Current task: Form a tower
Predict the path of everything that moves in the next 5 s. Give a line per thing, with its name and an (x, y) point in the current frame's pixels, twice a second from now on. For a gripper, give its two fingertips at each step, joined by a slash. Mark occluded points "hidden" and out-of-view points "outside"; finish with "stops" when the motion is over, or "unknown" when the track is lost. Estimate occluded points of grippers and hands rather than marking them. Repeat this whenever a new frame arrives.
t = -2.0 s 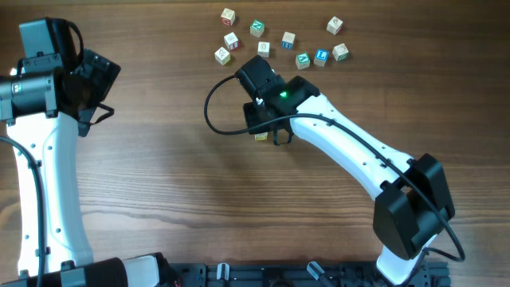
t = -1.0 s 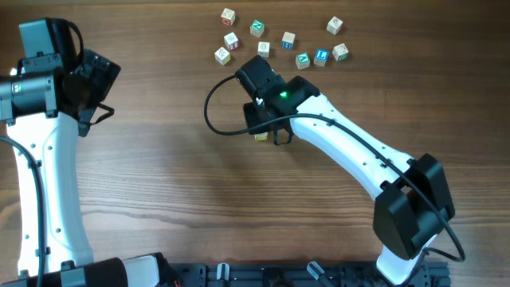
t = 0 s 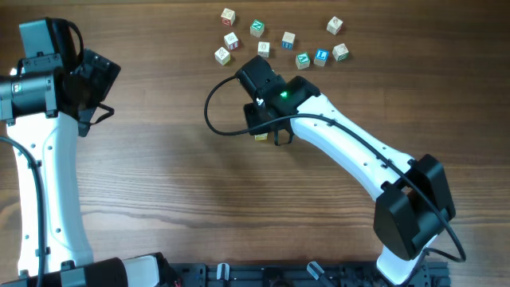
robot's right gripper: (258, 121)/(268, 118) (256, 120)/(266, 117) (254, 120)/(268, 116) (255, 120)/(267, 117) (256, 120)/(266, 117) (256, 120)/(266, 117) (256, 120)/(266, 117) (256, 120)/(266, 117) (255, 119)/(265, 116) (254, 120)/(268, 116) (239, 83)/(280, 77)

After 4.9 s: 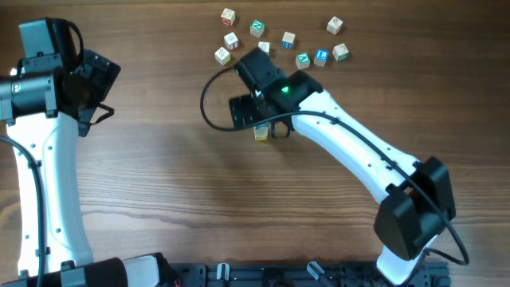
robot's right gripper: (239, 111)/(277, 102) (281, 38)/(317, 39) (280, 64)/(306, 58) (288, 66)/(307, 62) (292, 60)/(307, 57) (296, 55)/(306, 53) (309, 50)/(320, 50) (269, 112)/(280, 111) (257, 119)/(267, 117) (258, 115)/(269, 113) (257, 115)/(267, 113)

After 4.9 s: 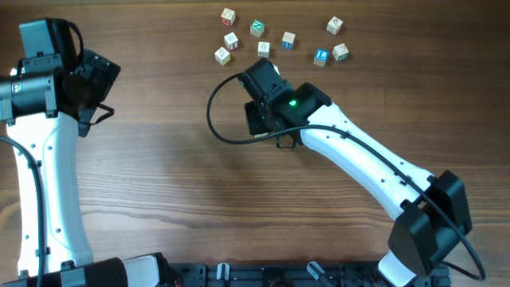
robot's right gripper: (257, 116)/(268, 114) (256, 116)/(268, 113) (248, 118)/(275, 111) (244, 127)/(280, 117) (250, 98)/(294, 93) (305, 116)/(305, 116) (299, 114)/(299, 114) (282, 131)/(282, 131) (274, 129)/(274, 129) (270, 132)/(270, 132) (270, 132)/(270, 132)

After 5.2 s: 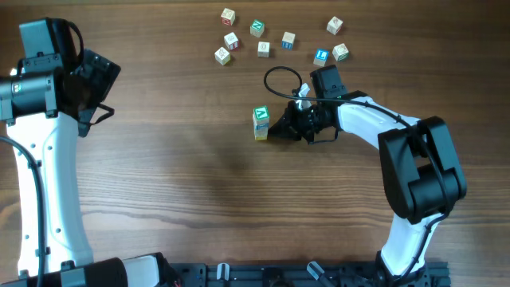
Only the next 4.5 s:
robot's left gripper: (84, 115)/(106, 74) (84, 115)/(106, 74) (84, 115)/(106, 74) (84, 115)/(106, 74) (83, 115)/(106, 73) (83, 115)/(106, 74) (83, 115)/(106, 74) (83, 115)/(106, 74) (102, 65)/(132, 30) (130, 161)/(162, 147)
robot's right gripper: (270, 132)/(271, 132) (270, 131)/(270, 131) (270, 132)/(271, 132) (271, 132)/(271, 132) (331, 97)/(343, 102) (457, 181)/outside (401, 135)/(448, 138) (386, 143)/(427, 148) stops

